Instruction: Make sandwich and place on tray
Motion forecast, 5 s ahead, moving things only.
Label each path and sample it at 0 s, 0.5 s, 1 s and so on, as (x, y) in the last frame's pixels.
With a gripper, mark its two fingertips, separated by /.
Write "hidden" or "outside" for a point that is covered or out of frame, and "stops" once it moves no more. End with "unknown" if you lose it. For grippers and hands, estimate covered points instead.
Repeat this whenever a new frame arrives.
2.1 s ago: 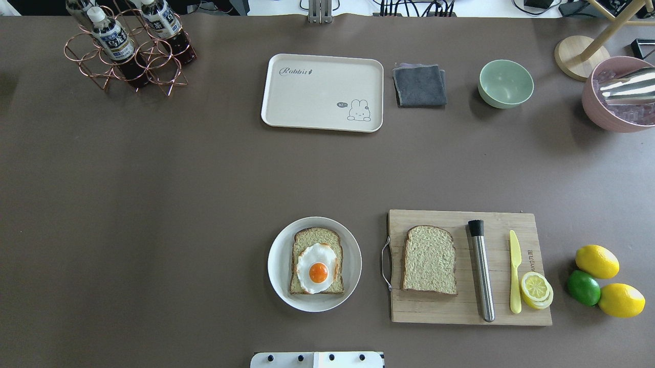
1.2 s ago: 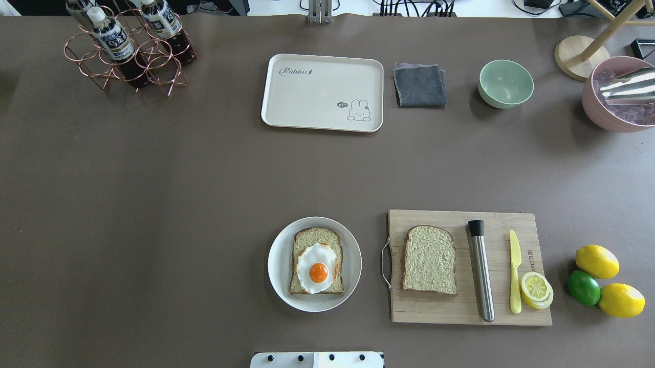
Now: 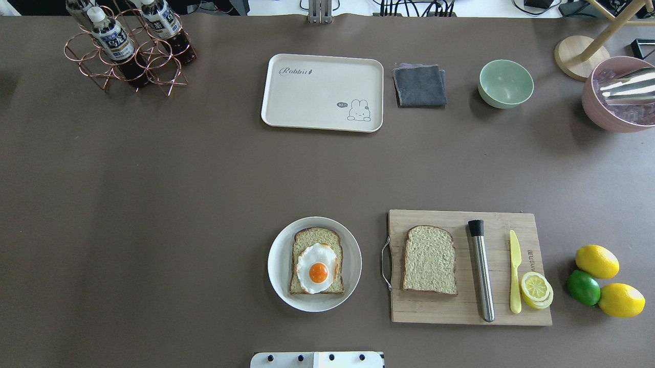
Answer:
robot's left gripper: outside outside outside outside outside (11, 145)/(42, 149) (89, 164)/(122, 165) (135, 174)/(169, 174) (139, 174)/(173, 174) stops
robot's right gripper: outside outside outside outside (627, 163)/outside (520, 174)/(557, 175) (455, 195)/(493, 201) (434, 222)/(465, 227) (428, 236)/(458, 240) (433, 244)/(461, 248) (435, 247)/(462, 251)

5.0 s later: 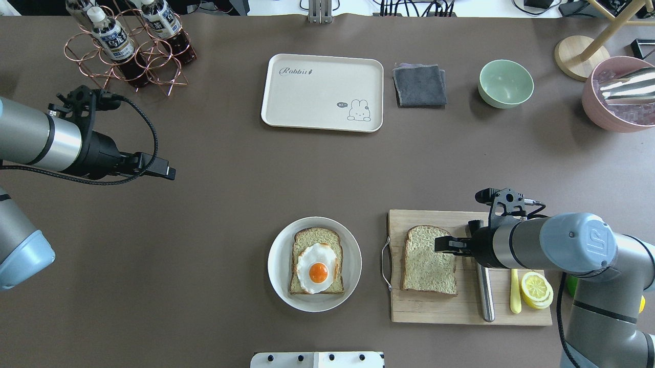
plain bread slice: (430, 261) (430, 261) (428, 260) (422, 254) (410, 245) (381, 248) (336, 265) (319, 270) (318, 265) stops
robot's right gripper: (435, 247)/(463, 251) (434, 248)/(459, 252) (439, 249)/(444, 250) (437, 246)/(440, 247) (435, 233)/(438, 233) (402, 230)/(405, 231) (353, 255)/(355, 255) (332, 262)/(335, 262) (334, 253)/(337, 253) stops

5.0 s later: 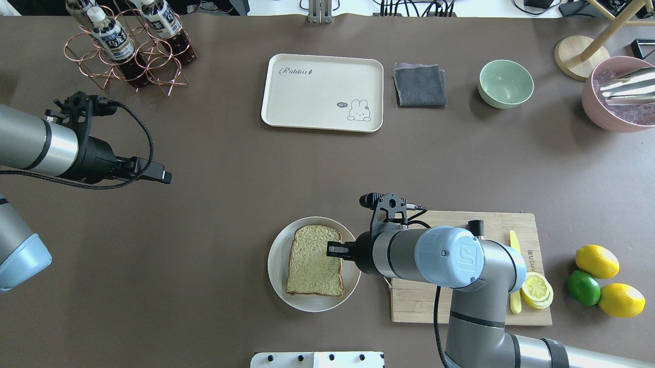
robot's left gripper: (137, 178)/(171, 179) (138, 178)/(172, 179) (143, 180)/(176, 181) (184, 193)/(217, 192) (223, 210)/(259, 209) (235, 219)/(272, 218) (245, 249)/(282, 252) (249, 252)/(283, 256) (259, 254)/(280, 256) (265, 259)/(282, 261) (276, 260)/(278, 261)
robot's right gripper: (333, 250)/(335, 250) (324, 241)/(348, 244) (355, 197)/(390, 206) (431, 159)/(469, 167) (573, 173)/(614, 172) outside outside outside stops

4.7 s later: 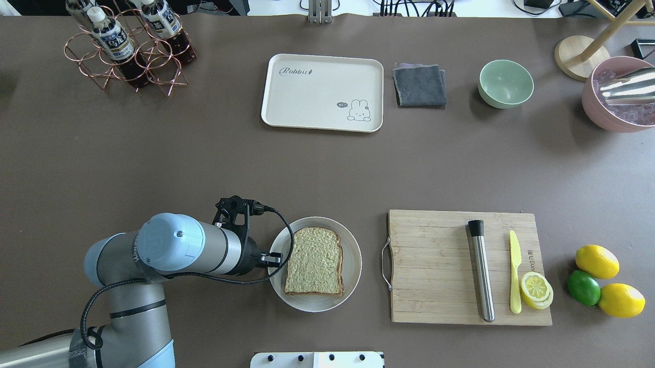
plain bread slice: (313, 263) (311, 247) (308, 231) (314, 179) (320, 118) (326, 98) (330, 80) stops
round white plate: (314, 264) (312, 249) (309, 234) (313, 184) (318, 124) (323, 103) (326, 84) (323, 79) (322, 85) stops
brown-crusted bread slice: (317, 262) (314, 247) (312, 233) (316, 184) (322, 125) (327, 104) (331, 86) stops
fried egg: hidden hidden hidden hidden (321, 125) (327, 105) (331, 87) stops
robot's left gripper: (268, 260)/(282, 262) (277, 259)/(278, 260) (271, 237)/(272, 237) (274, 187)/(275, 187) (277, 130)/(278, 130) (285, 99)/(286, 98) (289, 89)/(290, 89) (287, 81)/(288, 81) (277, 79)/(296, 74) (259, 77)/(292, 68) (188, 118)/(220, 113)

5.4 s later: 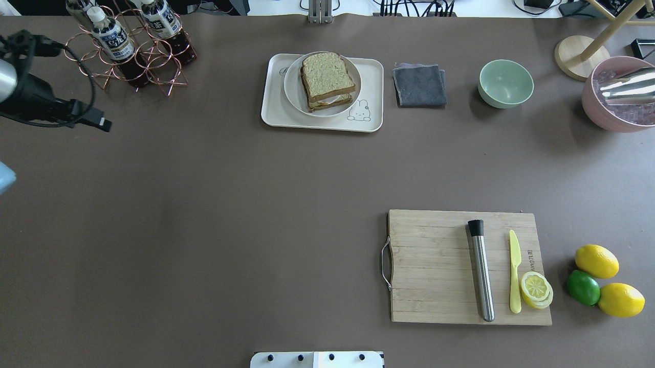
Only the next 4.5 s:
robot's left gripper: (85, 126)/(118, 129) outside outside outside outside outside outside stops

